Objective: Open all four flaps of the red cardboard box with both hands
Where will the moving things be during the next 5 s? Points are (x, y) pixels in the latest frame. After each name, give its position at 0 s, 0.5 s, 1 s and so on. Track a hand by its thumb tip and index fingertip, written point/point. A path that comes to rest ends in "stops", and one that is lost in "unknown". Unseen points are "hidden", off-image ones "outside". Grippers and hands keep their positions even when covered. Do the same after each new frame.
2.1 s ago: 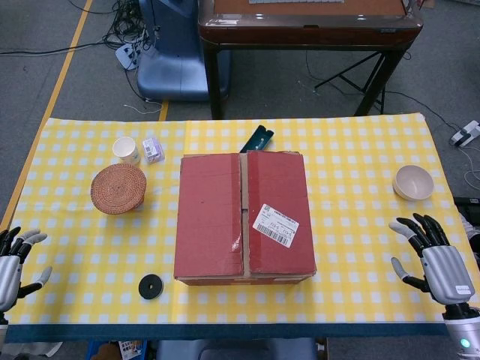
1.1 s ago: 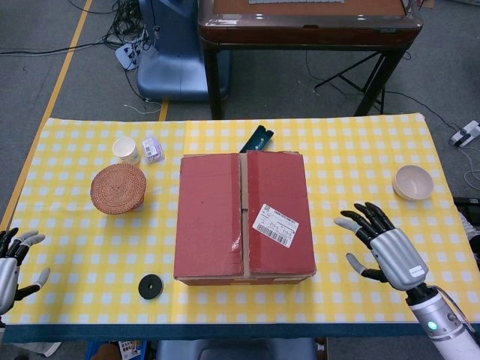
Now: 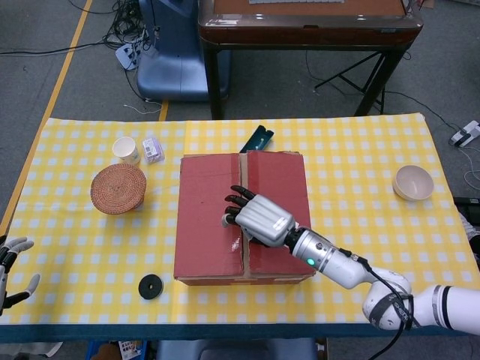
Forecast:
red cardboard box: (245, 218) (245, 218) (245, 218) (245, 216) (255, 215) (271, 213) (259, 219) stops
left robot hand: (38, 274)/(34, 243) (41, 276)/(36, 244) (42, 274)/(38, 243) (43, 272)/(38, 240) (45, 270)/(40, 238) (49, 268)/(45, 236) (65, 256)/(65, 223) (145, 259)/(158, 230) (211, 264)/(228, 247) (242, 257)/(254, 246) (247, 242)/(253, 234)
right robot hand: (246, 234)/(223, 224) (254, 230)/(235, 223) (261, 225)/(245, 218) (282, 217)/(262, 206) (325, 211)/(303, 198) (373, 207)/(351, 193) (383, 214)/(359, 203) (386, 217)/(361, 205) (394, 217)/(368, 204) (399, 217)/(373, 205) (401, 218)/(375, 205)

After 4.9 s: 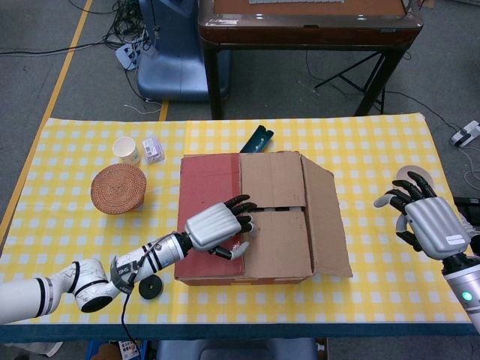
red cardboard box: (259, 219) (259, 219) (252, 217) (248, 216) (225, 213) stops
left robot hand: (248, 243)/(254, 235) (242, 238)/(246, 229) (224, 227)/(228, 216) (188, 202)/(193, 192) (139, 183)/(143, 175) (111, 190)/(115, 183) (96, 210)/(103, 202) (91, 215)/(99, 207) (89, 218)/(96, 209) (86, 218)/(93, 210) (81, 219)/(89, 210)
right robot hand: (401, 218)/(375, 205) (402, 218)/(377, 205) (402, 218)/(376, 205) (398, 215)/(372, 203) (391, 213)/(365, 200) (358, 211)/(340, 204) (320, 216)/(301, 179) (286, 211)/(269, 167) (285, 209)/(265, 163) (288, 194)/(266, 140) (288, 152)/(281, 96)

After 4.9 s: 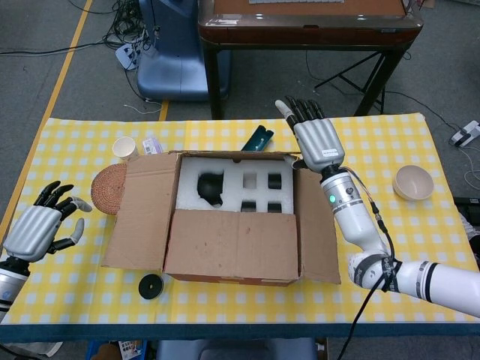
red cardboard box: (223, 218) (224, 205) (224, 203) (223, 215) stops
right robot hand: (286, 157)/(276, 102) (297, 128)/(299, 74) (305, 136)/(304, 90) (310, 165)/(290, 147) (299, 206)/(284, 200) (292, 213)/(277, 207) (293, 217)/(278, 211) (298, 221)/(281, 214) (301, 232)/(278, 225) (297, 250)/(268, 246) (288, 271)/(255, 271)

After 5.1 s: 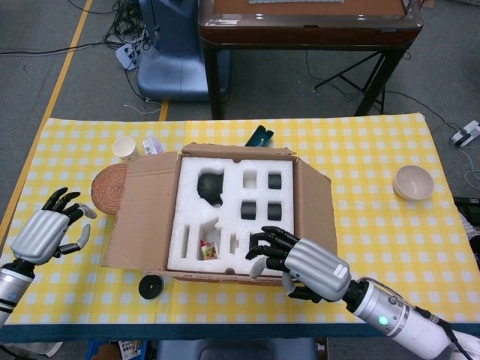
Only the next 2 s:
red cardboard box: (223, 215) (223, 227) (223, 231) stops
left robot hand: (89, 225)/(95, 217) (89, 223)/(96, 215) (91, 224)/(97, 216) (71, 224)/(76, 214) (45, 243)/(47, 218)
right robot hand: (286, 275)/(252, 276) (281, 297)/(246, 303) (294, 283)/(258, 283) (336, 235)/(313, 215) (397, 249)/(386, 215)

